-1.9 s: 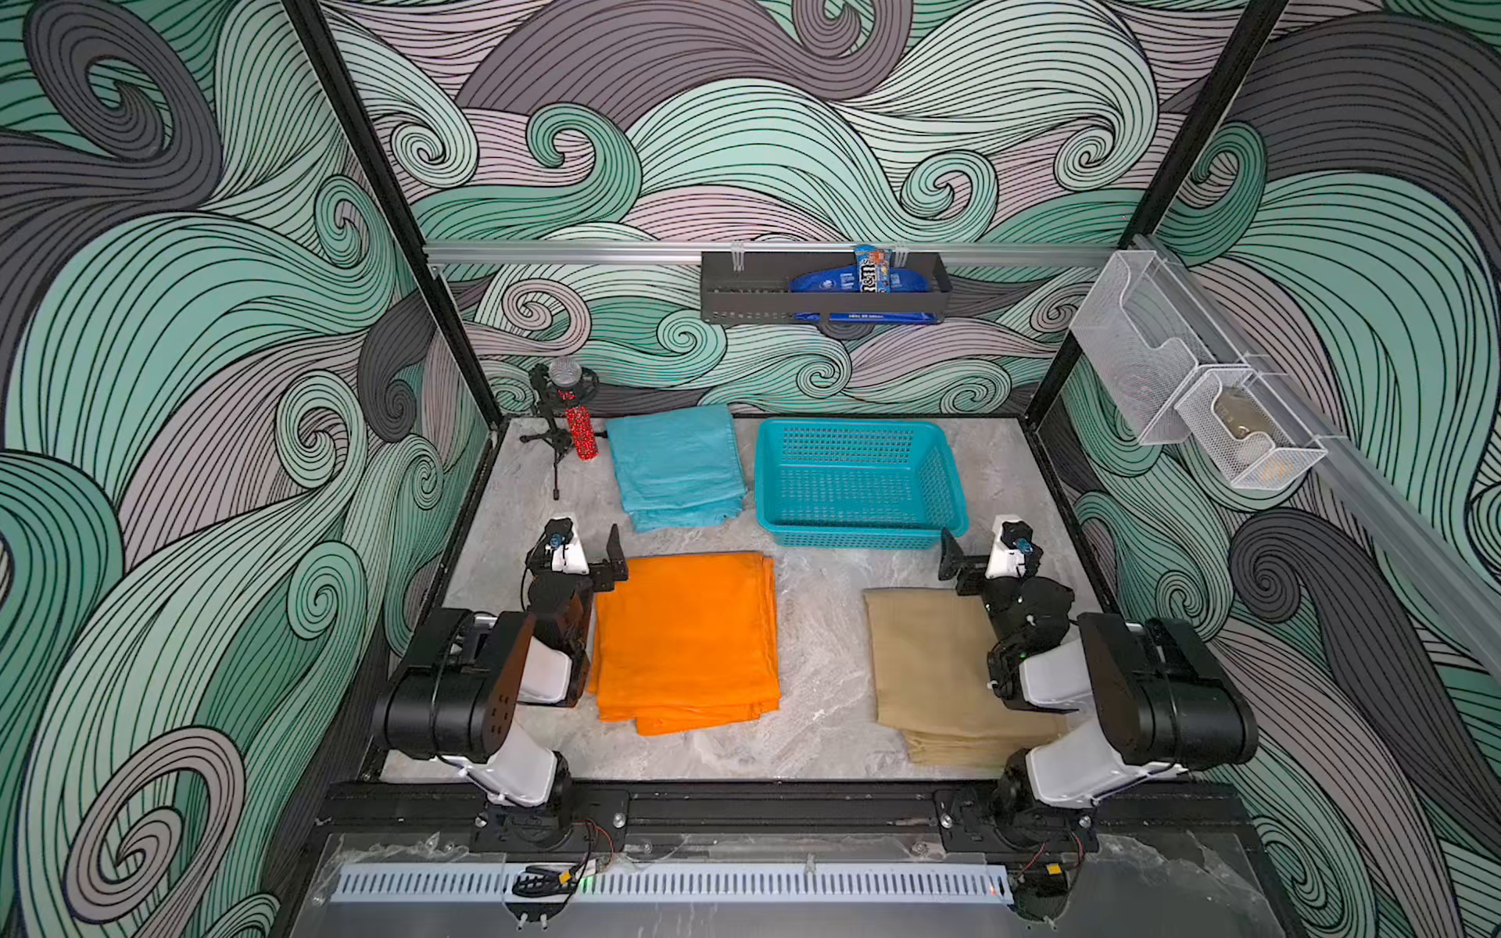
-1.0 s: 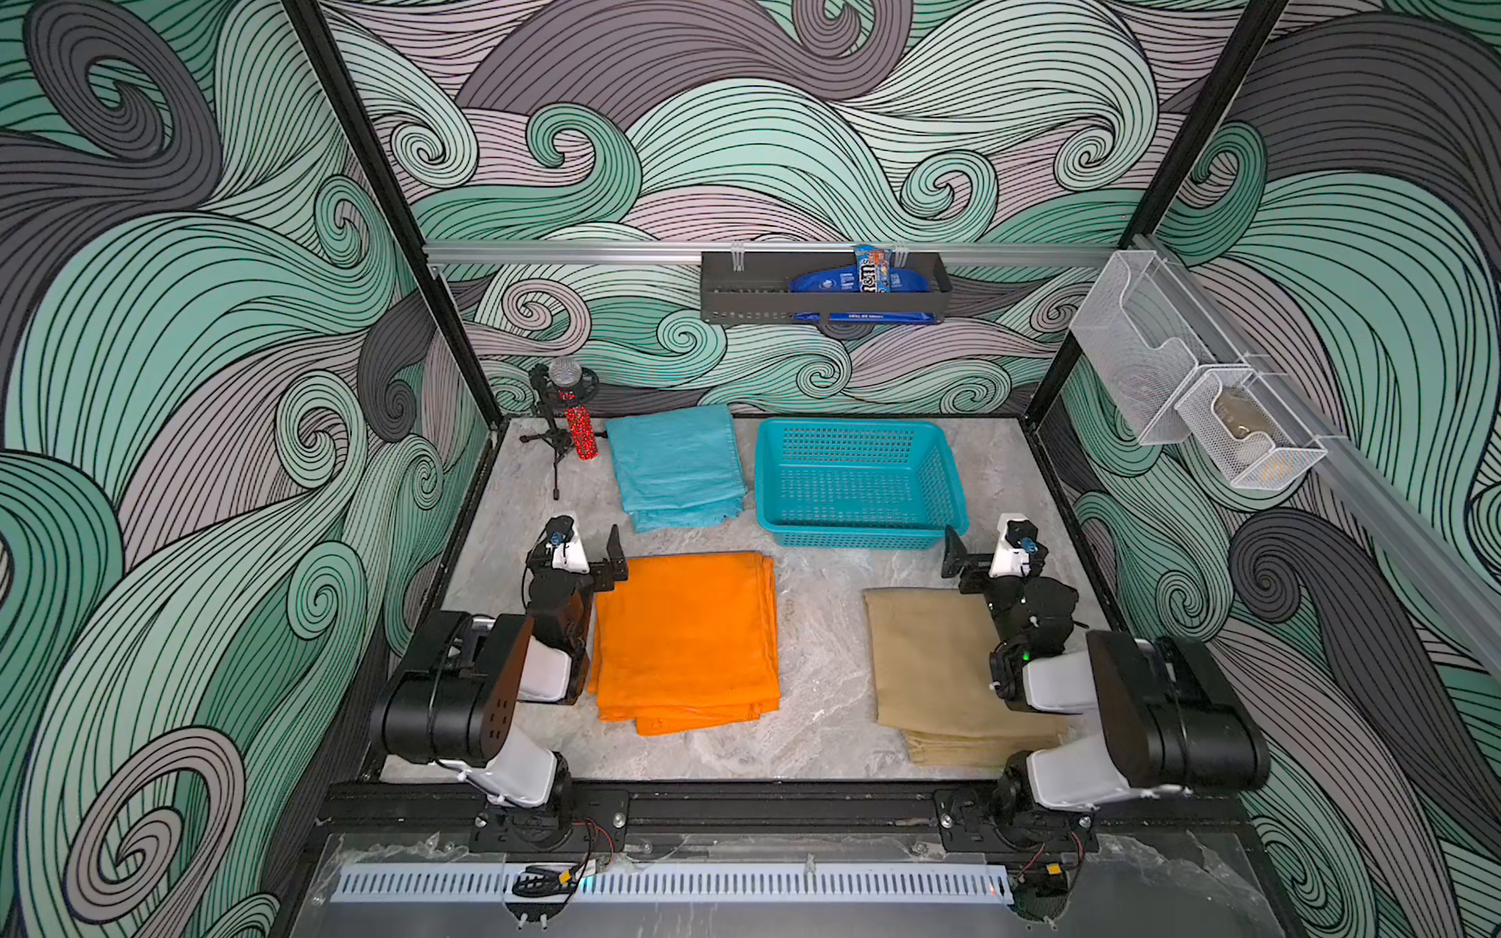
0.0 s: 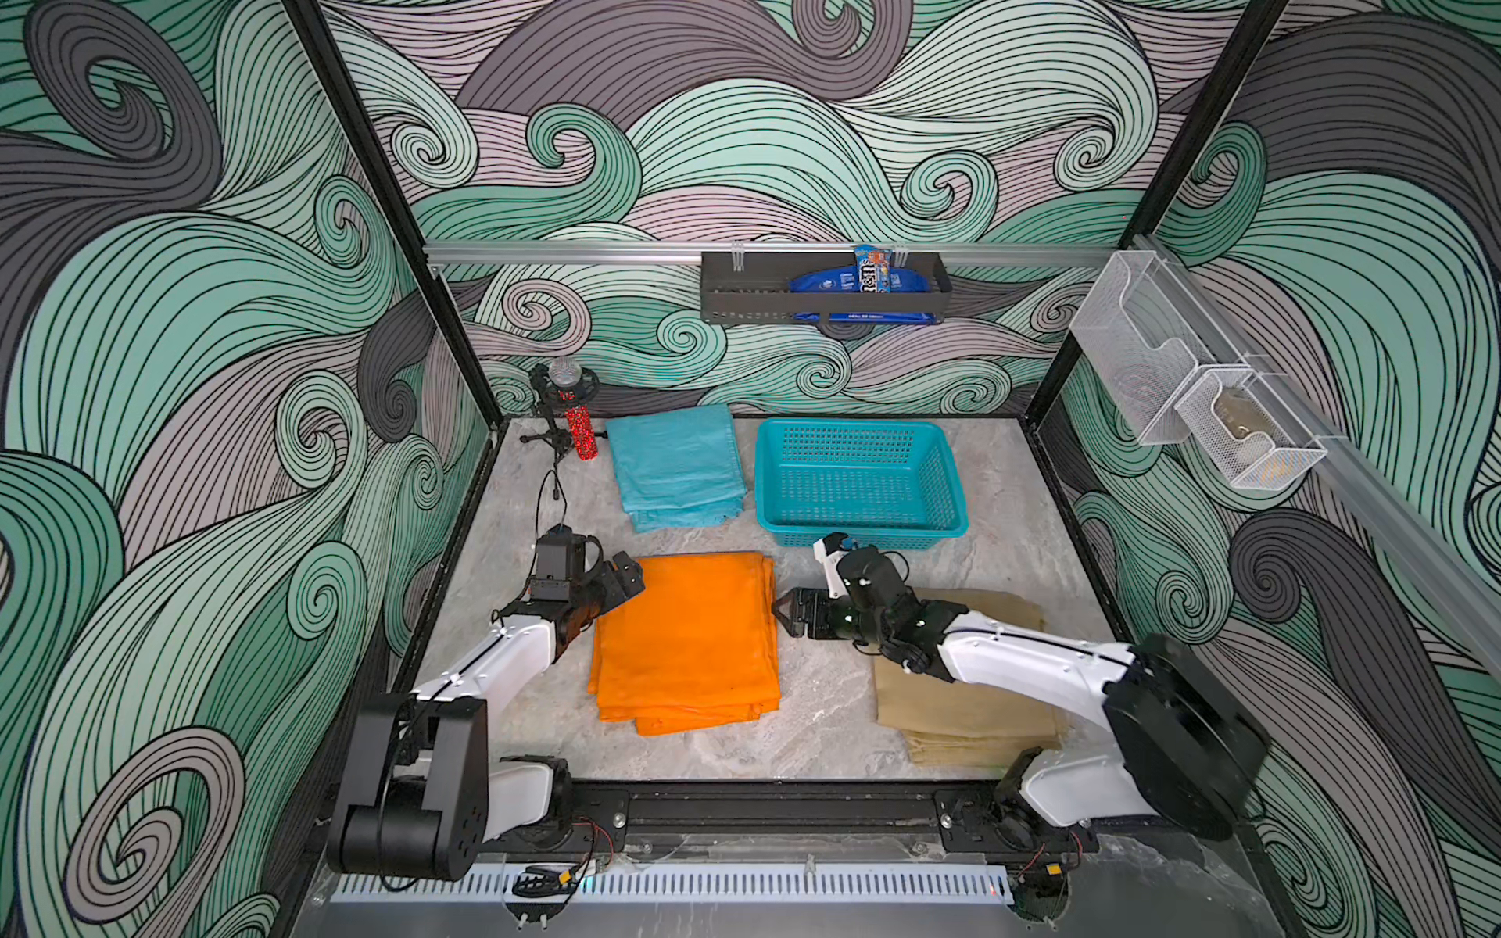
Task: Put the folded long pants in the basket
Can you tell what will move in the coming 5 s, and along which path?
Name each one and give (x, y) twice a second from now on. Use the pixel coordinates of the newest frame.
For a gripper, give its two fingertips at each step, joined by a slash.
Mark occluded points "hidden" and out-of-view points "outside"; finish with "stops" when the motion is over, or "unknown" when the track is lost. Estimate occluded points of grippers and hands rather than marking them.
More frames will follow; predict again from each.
orange folded pants: (685, 638) (683, 639) (690, 636) (720, 618) (722, 617) (716, 621) (729, 547) (792, 467) (852, 455) (854, 466) (854, 469)
left gripper: (626, 553)/(640, 582) (623, 552)/(637, 582) (630, 557)/(641, 583) (662, 580)/(660, 590) (681, 595)/(679, 602) (680, 596)/(678, 603) (691, 524)/(688, 531) (754, 446)/(752, 453) (815, 434)/(812, 441) (816, 458)/(812, 465) (825, 464)/(820, 473)
right gripper: (774, 600)/(781, 621) (752, 611)/(760, 624) (749, 614)/(756, 623) (779, 606)/(784, 613) (779, 605)/(784, 612) (763, 601)/(768, 608) (771, 526)/(776, 533) (834, 446)/(839, 453) (897, 436)/(901, 444) (898, 465)/(903, 472) (898, 467)/(903, 478)

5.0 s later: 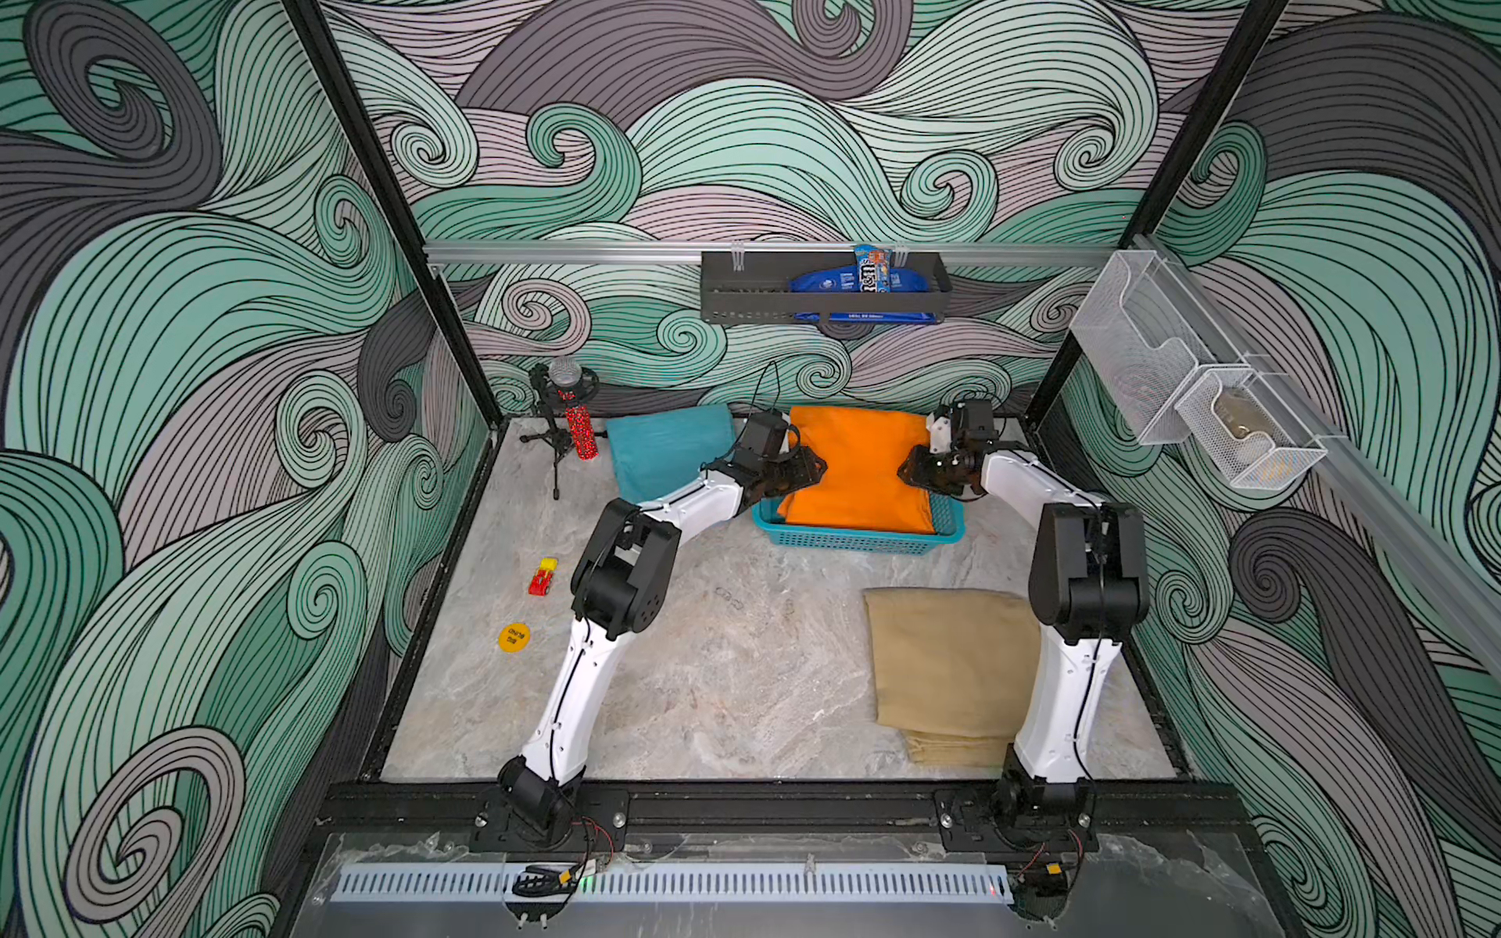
khaki folded pants: (964, 673) (964, 673) (964, 673) (958, 672) (909, 662) (823, 638) (823, 638) (823, 638) (821, 639) (813, 644) (808, 590)
left gripper: (826, 464)/(821, 474) (819, 422)/(814, 442) (780, 504)/(772, 525) (742, 573)/(733, 592) (712, 561)/(708, 582) (696, 567)/(696, 589) (724, 594)/(724, 610) (755, 598)/(750, 613) (774, 606)/(768, 617) (776, 623)/(771, 630) (784, 565)/(781, 572)
right gripper: (898, 467)/(903, 478) (927, 443)/(930, 463) (890, 534)/(897, 557) (859, 611)/(866, 629) (821, 614)/(828, 628) (749, 587)/(756, 602) (794, 550)/(802, 571) (841, 580)/(852, 597) (843, 605)/(853, 618) (834, 619)/(840, 627) (818, 565)/(822, 572)

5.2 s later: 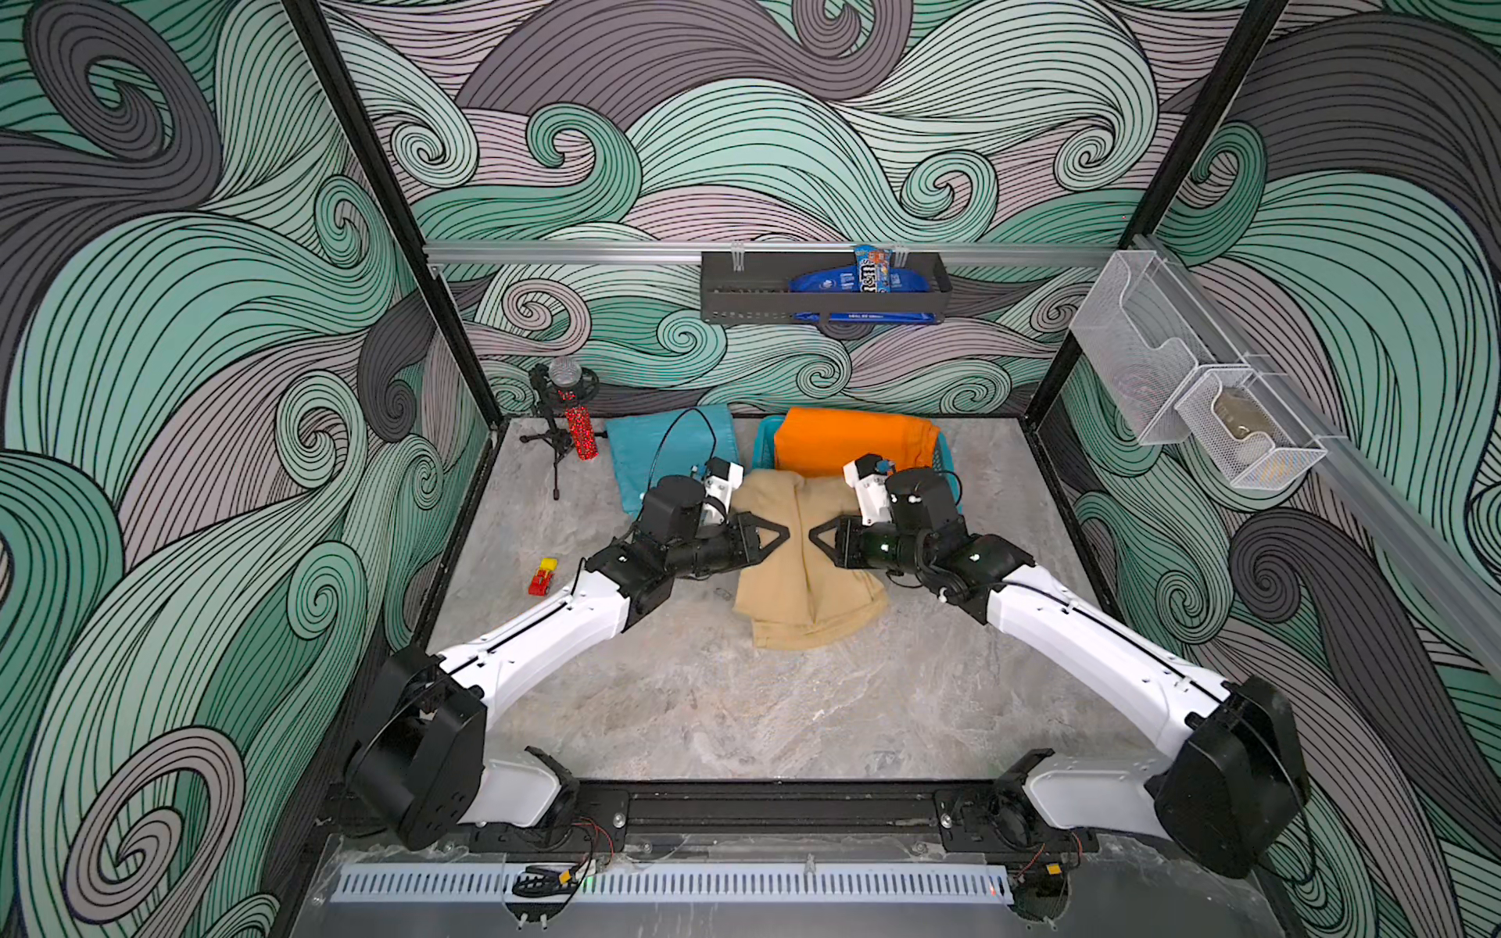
khaki folded pants: (807, 558) (839, 502) (854, 477) (843, 476) stops
teal folded pants: (678, 464) (678, 464) (678, 464) (678, 464) (678, 464) (678, 464) (677, 468) (672, 505) (668, 564) (678, 586) (678, 586)
left gripper: (788, 530)/(786, 537) (812, 474)/(810, 481) (823, 458)/(820, 465) (806, 439)/(801, 451) (761, 379)/(756, 400) (715, 409)/(712, 429) (692, 469)/(690, 485) (680, 517)/(677, 532) (667, 566)/(663, 583) (661, 553)/(658, 573) (619, 560)/(621, 583)
right gripper: (809, 532)/(814, 539) (856, 482)/(861, 489) (882, 471)/(888, 478) (891, 452)/(896, 465) (901, 413)/(903, 435) (857, 454)/(863, 476) (822, 494)/(831, 515) (811, 509)/(820, 530) (791, 548)/(803, 568) (757, 574)/(769, 592) (722, 581)/(736, 595)

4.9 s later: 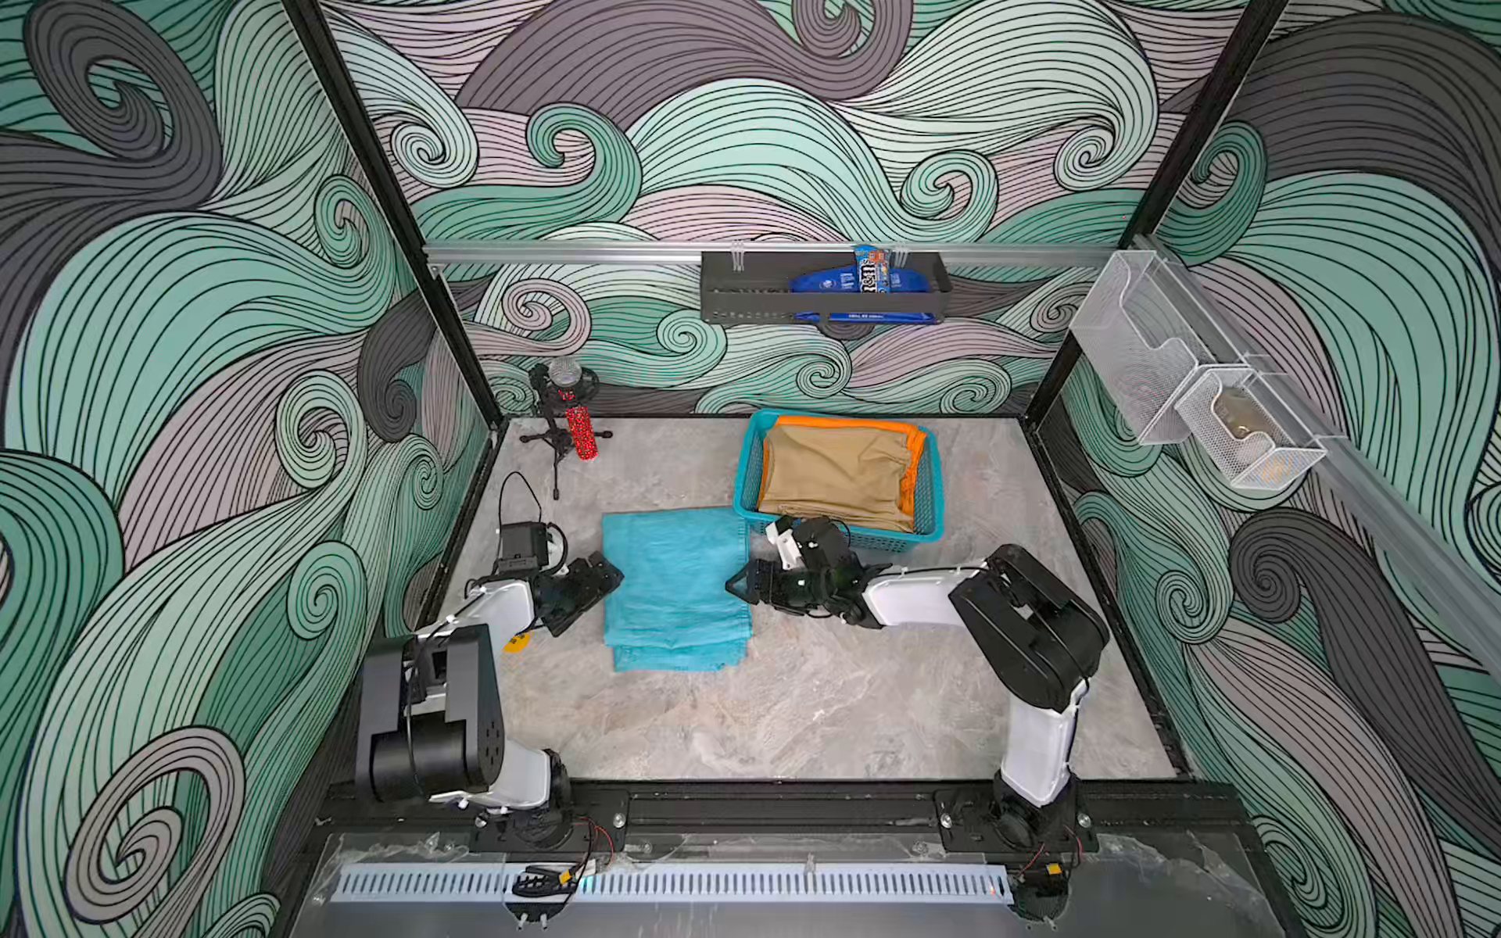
teal folded pants: (678, 586) (678, 586) (682, 598) (669, 557) (743, 486) (799, 460) (828, 468) (840, 471) stops
left gripper: (612, 560)/(617, 584) (645, 560)/(640, 579) (647, 596)/(643, 603) (643, 541)/(639, 550) (716, 466)/(712, 475) (769, 446)/(764, 454) (796, 466)/(791, 473) (807, 471)/(802, 483) (811, 429)/(809, 450) (708, 441)/(701, 471) (678, 476)/(673, 505)
right gripper: (725, 582)/(739, 596) (713, 579)/(725, 591) (720, 591)/(725, 598) (693, 548)/(697, 555) (770, 483)/(775, 490) (831, 465)/(835, 472) (862, 481)/(867, 488) (873, 485)/(879, 497) (910, 448)/(912, 469) (943, 488)/(945, 511) (945, 501)/(946, 526)

